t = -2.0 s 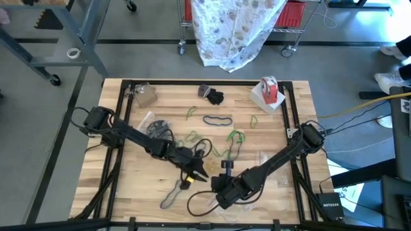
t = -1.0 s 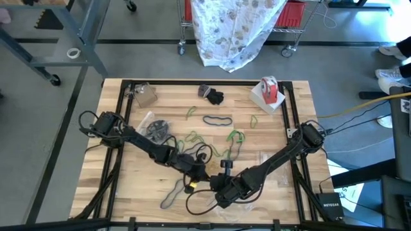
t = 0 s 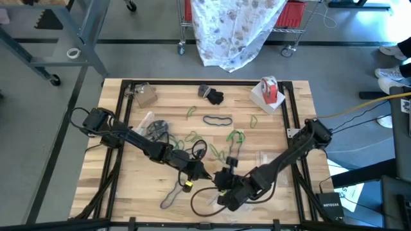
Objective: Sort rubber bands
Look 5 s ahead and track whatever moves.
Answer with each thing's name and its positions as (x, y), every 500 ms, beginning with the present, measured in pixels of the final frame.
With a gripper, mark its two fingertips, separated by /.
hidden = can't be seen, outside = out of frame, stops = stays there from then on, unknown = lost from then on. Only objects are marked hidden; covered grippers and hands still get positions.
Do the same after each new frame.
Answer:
clear zip bag of tan rubber bands: (214, 167) (214, 168) (215, 169) (216, 170) (217, 170) (217, 170) (217, 170) (217, 170) (216, 170) (212, 170) (198, 148)
robot's left gripper: (212, 179)/(212, 179) (212, 178)/(212, 178) (213, 174)/(213, 174) (209, 173)/(209, 175) (214, 177)/(212, 185) (217, 178)/(215, 183) (214, 183)/(214, 183) (213, 181)/(213, 181) (211, 177)/(211, 177) (211, 169)/(211, 169) (194, 136)/(194, 136)
robot's right gripper: (213, 180)/(214, 174) (213, 179)/(213, 178) (219, 182)/(219, 181) (219, 183)/(219, 182) (219, 183)/(219, 182) (219, 182)/(219, 182) (219, 183)/(219, 182) (223, 186)/(223, 185) (233, 186)/(233, 186) (230, 188)/(232, 183) (225, 168)/(229, 161)

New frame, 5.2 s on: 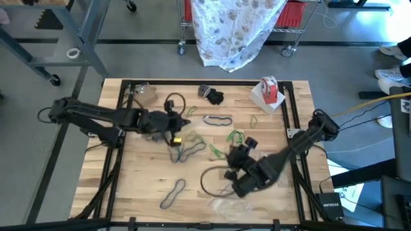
clear zip bag of tan rubber bands: (190, 132) (181, 103) (181, 102) (183, 107) stops
clear zip bag: (230, 202) (230, 202) (230, 202) (230, 202) (228, 197) (226, 191) (224, 186) (223, 186) (222, 185) (224, 182) (228, 175)
robot's left gripper: (190, 122)/(190, 122) (183, 93)/(183, 93) (173, 87)/(174, 89) (186, 109)/(189, 116) (200, 156)/(201, 163) (209, 178)/(211, 184) (208, 178)/(210, 183) (209, 183)/(210, 187) (207, 179)/(208, 183) (207, 177)/(207, 177) (213, 179)/(213, 179)
robot's right gripper: (225, 153)/(230, 147) (241, 123)/(244, 117) (257, 142)/(260, 136) (244, 176)/(246, 168) (239, 199)/(238, 192) (235, 197)/(233, 190) (224, 184)/(223, 177) (224, 184)/(223, 177) (224, 185)/(223, 178) (224, 185)/(224, 177) (227, 175)/(228, 167)

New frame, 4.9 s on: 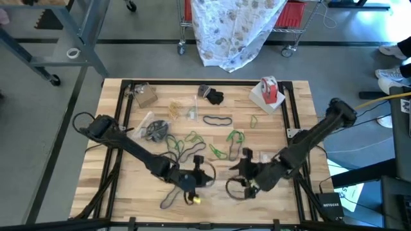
clear zip bag: (227, 177) (229, 167) (227, 162) (227, 161) (226, 159) (225, 158) (224, 157) (223, 155) stops
robot's left gripper: (212, 179)/(212, 179) (216, 172)/(216, 172) (216, 170)/(216, 170) (216, 171)/(216, 171) (216, 170)/(216, 170) (215, 171)/(215, 171) (215, 171)/(215, 171) (213, 172)/(213, 172) (211, 170)/(211, 170) (208, 162)/(211, 169) (211, 158)/(215, 164)
robot's right gripper: (229, 179)/(229, 171) (220, 173)/(221, 165) (219, 173)/(220, 165) (219, 171)/(221, 163) (219, 177)/(220, 170) (218, 179)/(220, 172) (215, 175)/(217, 171) (218, 167)/(218, 167) (219, 162)/(219, 162) (216, 163)/(216, 163) (216, 163)/(216, 163)

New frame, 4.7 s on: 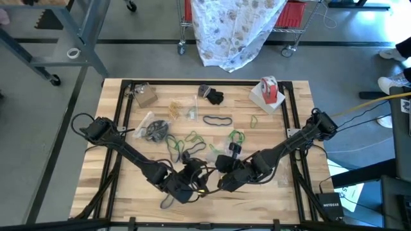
clear zip bag: (221, 154) (221, 154) (221, 155) (220, 155) (220, 153) (219, 152) (217, 151) (208, 150) (198, 152) (195, 154) (192, 156)
robot's left gripper: (210, 162)/(214, 169) (212, 157)/(215, 163) (212, 160)/(212, 160) (203, 157)/(203, 157) (205, 163)/(208, 167) (209, 154)/(213, 160) (213, 156)/(213, 156) (192, 146)/(192, 146) (189, 159)/(189, 159) (182, 156)/(182, 156) (178, 147)/(178, 147)
robot's right gripper: (216, 163)/(216, 163) (216, 163)/(216, 163) (216, 164)/(216, 164) (217, 164)/(217, 164) (216, 163)/(216, 163) (215, 162)/(215, 162) (214, 160)/(214, 160) (214, 161)/(214, 161) (210, 165)/(213, 160) (218, 171)/(221, 163) (216, 159)/(219, 153)

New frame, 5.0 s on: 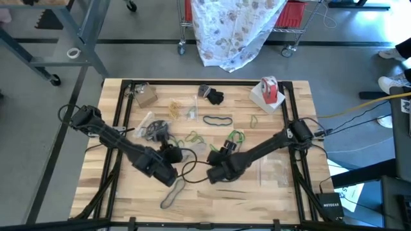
clear zip bag: (192, 156) (194, 157) (196, 158) (197, 159) (193, 158) (186, 159) (185, 166) (179, 158) (180, 152) (185, 162) (187, 162)
robot's left gripper: (178, 147)/(178, 147) (190, 172)/(190, 172) (198, 172)/(198, 172) (195, 173)/(195, 173) (182, 158)/(182, 158) (164, 149)/(164, 149) (181, 164)/(181, 164) (171, 151)/(171, 151) (168, 148)/(168, 148) (180, 161)/(180, 161) (179, 161)/(179, 161)
robot's right gripper: (216, 159)/(219, 153) (201, 194)/(204, 185) (196, 177)/(201, 171) (203, 167)/(204, 166) (203, 166)/(203, 166) (174, 161)/(174, 161) (192, 177)/(192, 177) (181, 164)/(181, 164) (173, 159)/(173, 159) (185, 172)/(185, 172) (199, 172)/(199, 172)

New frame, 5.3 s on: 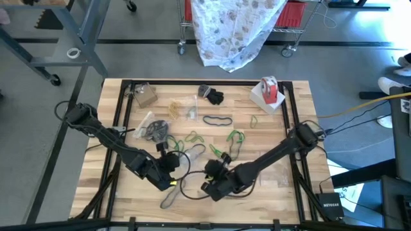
green rubber band: (221, 155) (221, 155) hidden hidden (194, 184) (189, 174) hidden hidden hidden hidden hidden
robot's left gripper: (180, 161)/(180, 161) (180, 161)/(180, 161) (180, 161)/(180, 161) (181, 161)/(181, 161) (186, 164)/(186, 164) (191, 165)/(191, 165) (191, 171)/(191, 171) (191, 170)/(191, 170) (188, 166)/(188, 166) stops
robot's right gripper: (203, 171)/(207, 166) (217, 163)/(221, 156) (222, 160)/(225, 153) (221, 170)/(221, 170) (195, 189)/(195, 189) (191, 175)/(191, 175) (198, 169)/(198, 169) (191, 167)/(191, 166) (193, 176)/(197, 168) (218, 164)/(222, 157) (217, 157)/(220, 153)

